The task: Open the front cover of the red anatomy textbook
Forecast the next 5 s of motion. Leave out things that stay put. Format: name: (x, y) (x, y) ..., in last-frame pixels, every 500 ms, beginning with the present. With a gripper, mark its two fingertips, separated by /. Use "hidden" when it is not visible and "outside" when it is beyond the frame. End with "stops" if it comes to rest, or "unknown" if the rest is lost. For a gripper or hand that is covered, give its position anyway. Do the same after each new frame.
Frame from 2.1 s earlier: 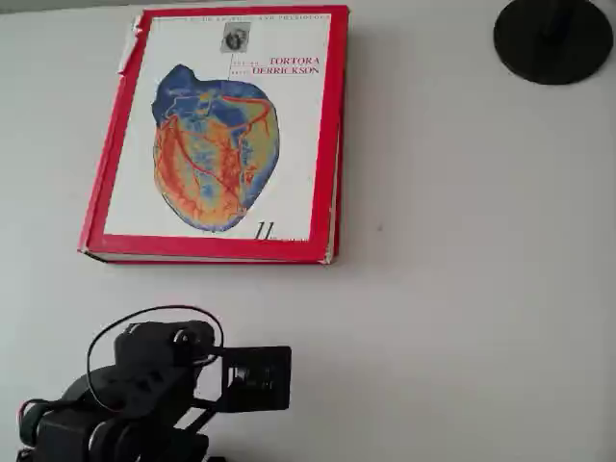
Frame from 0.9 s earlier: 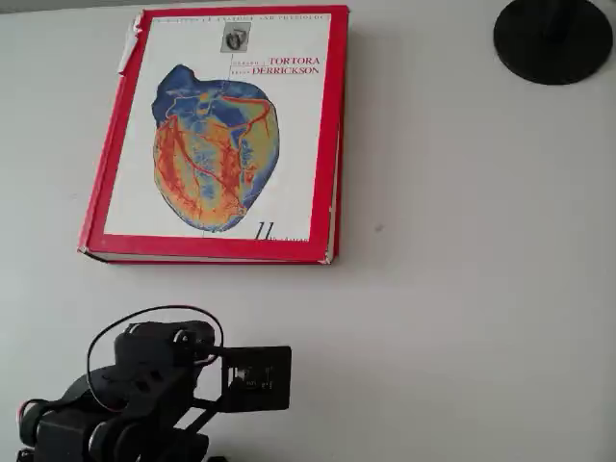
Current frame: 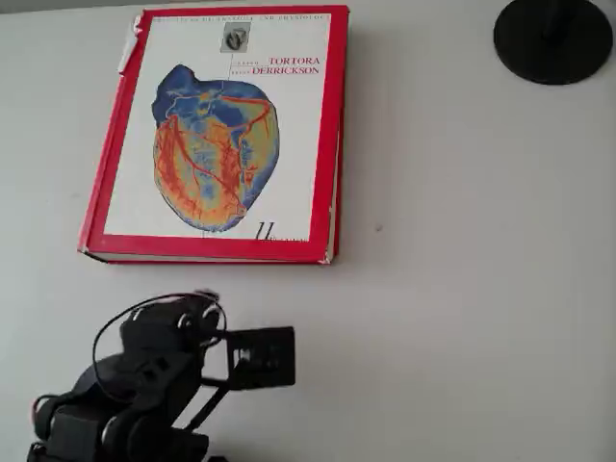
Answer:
red anatomy textbook front cover: (225, 130) (225, 130) (225, 130) (225, 130) (221, 120) (203, 107) (138, 87) (82, 89) (49, 97) (34, 113) (26, 137)
black robot gripper: (213, 293)/(216, 313) (228, 239)/(246, 276) (250, 230)/(261, 269) (272, 220)/(275, 262) (260, 204)/(265, 246) (225, 178)/(234, 221) (101, 122)/(123, 172) outside outside outside outside

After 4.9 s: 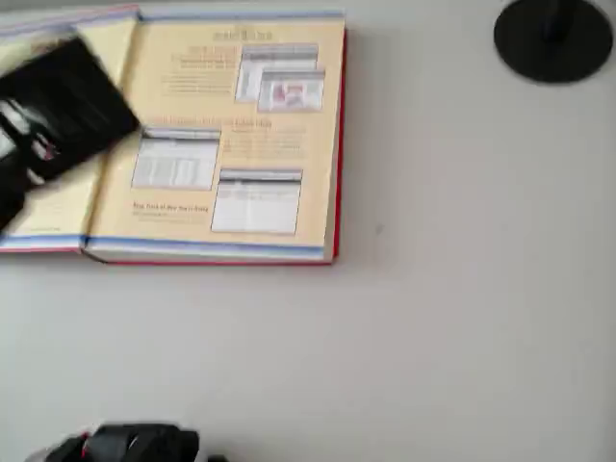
black robot gripper: outside (138, 214)/(144, 237) (192, 303)/(198, 314) (213, 321)/(215, 332) stops

